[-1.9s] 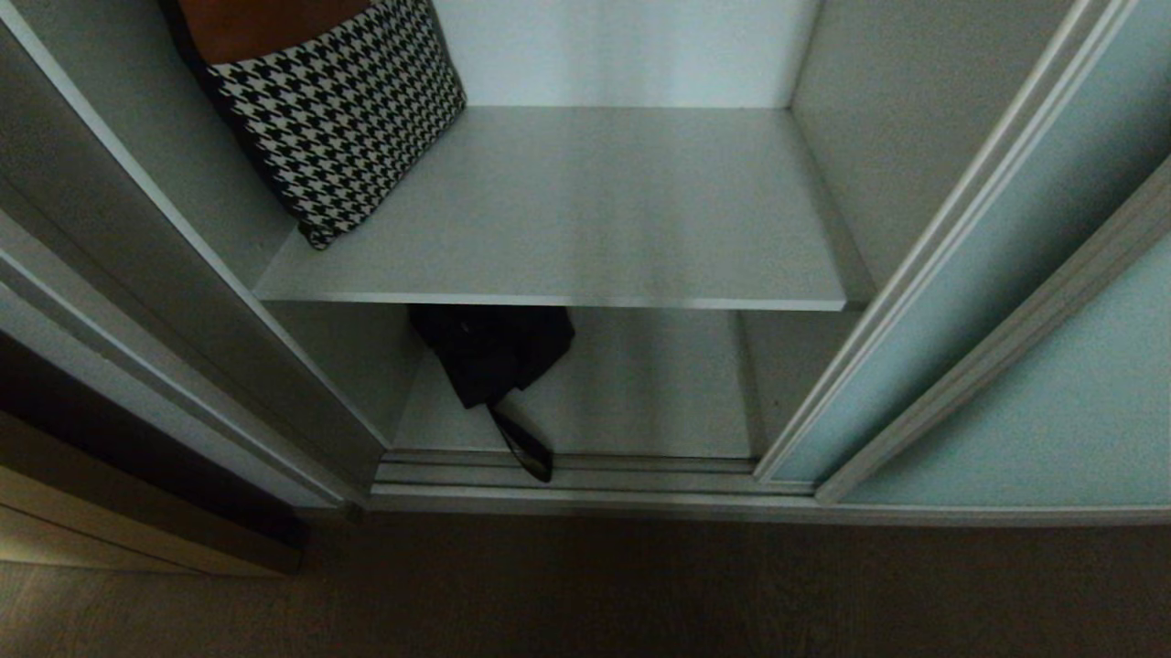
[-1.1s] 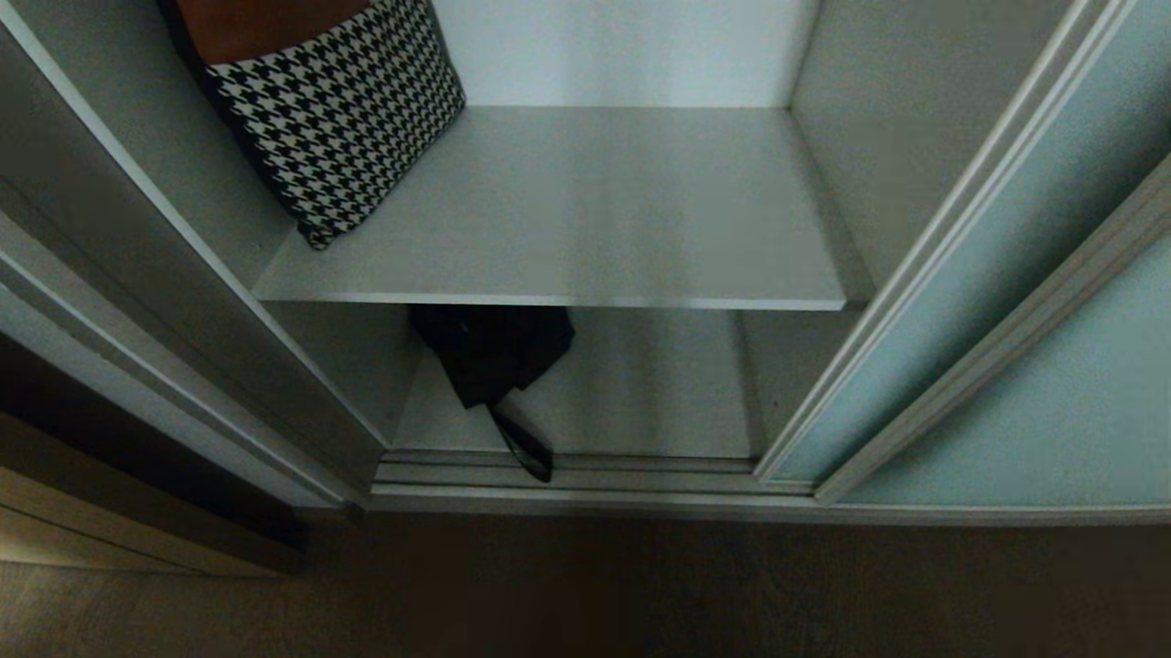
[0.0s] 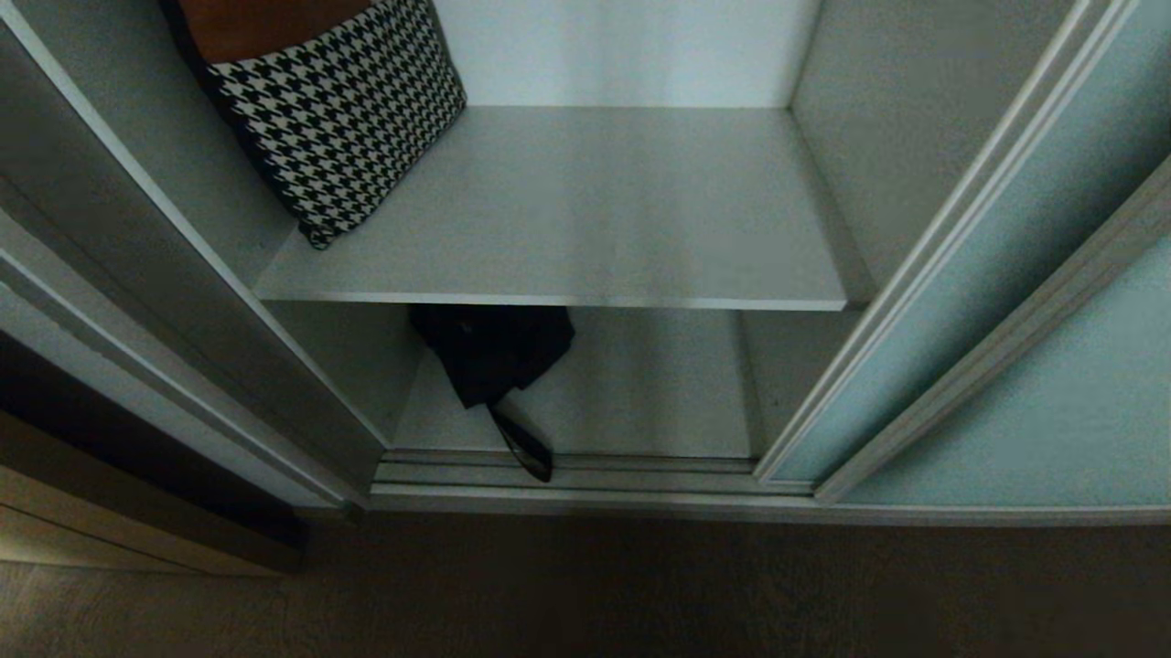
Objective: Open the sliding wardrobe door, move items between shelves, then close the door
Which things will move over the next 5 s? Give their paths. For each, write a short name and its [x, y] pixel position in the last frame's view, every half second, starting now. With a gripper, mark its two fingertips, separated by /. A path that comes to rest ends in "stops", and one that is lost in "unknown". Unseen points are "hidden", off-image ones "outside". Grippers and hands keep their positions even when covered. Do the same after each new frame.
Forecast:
frosted glass sliding wardrobe door: [1052, 389] [1052, 389] [1052, 389] [1052, 388] [1045, 364] [1025, 322] [998, 290] [970, 272] [953, 265] stops
robot's right gripper: outside outside outside outside outside outside outside outside [1020, 181]/[1021, 182] [900, 148]/[902, 148] [896, 131]/[898, 132]

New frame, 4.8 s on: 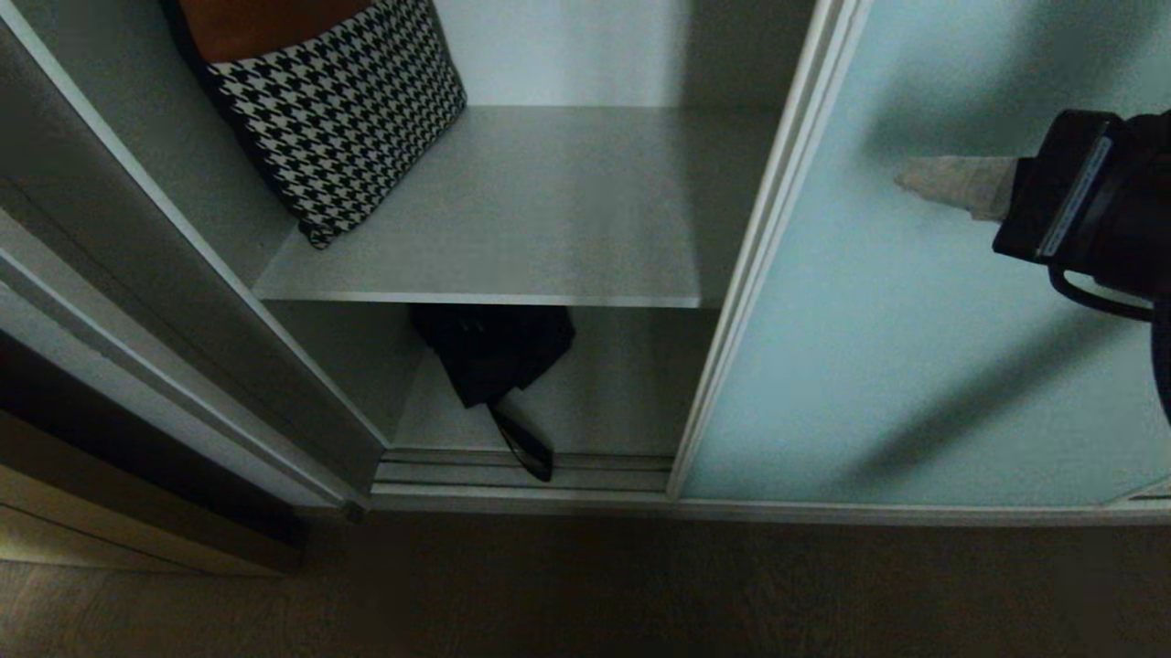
frosted glass sliding wardrobe door: [955, 265] [957, 265] [956, 265] [944, 261] [909, 253] [862, 243] [818, 235] [780, 228] [764, 225] [752, 223] [750, 223]
robot's right gripper: [920, 124]/[922, 125] [849, 146]/[851, 147] [818, 135]/[820, 135] [795, 136]/[797, 137] [704, 134]/[706, 134] [602, 142]/[605, 142] [865, 36]/[867, 38] outside outside stops

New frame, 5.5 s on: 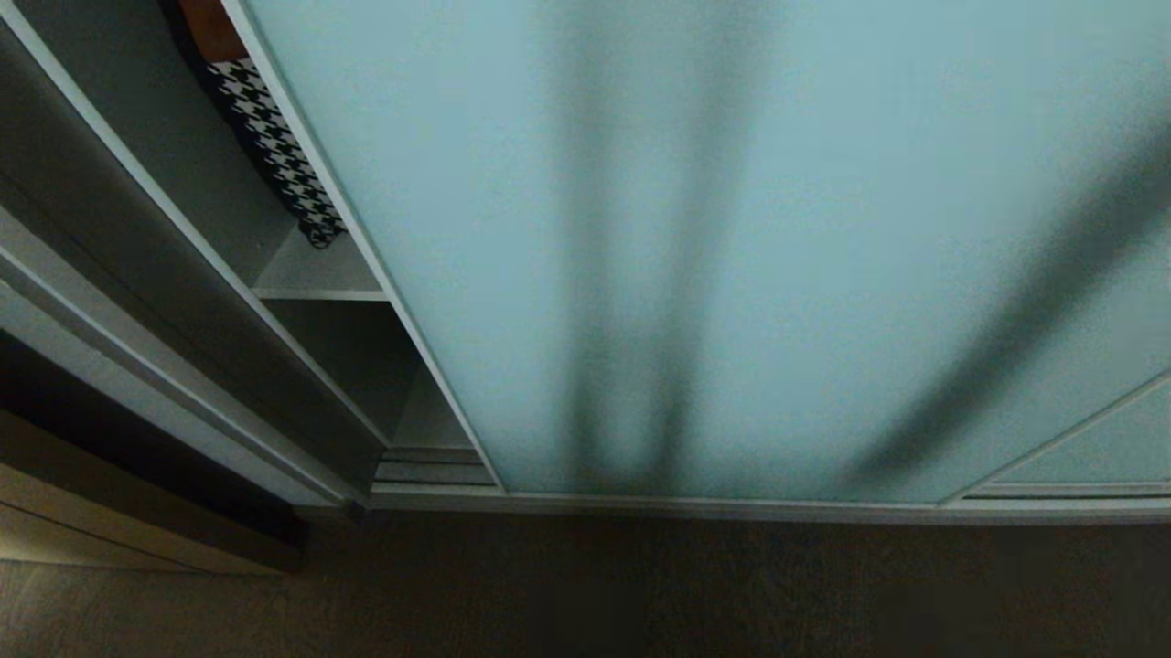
frosted glass sliding wardrobe door: [750, 223] [750, 223] [750, 223] [750, 223] [750, 223] [734, 219] [693, 212] [643, 209] [593, 210] [599, 210] [604, 210]

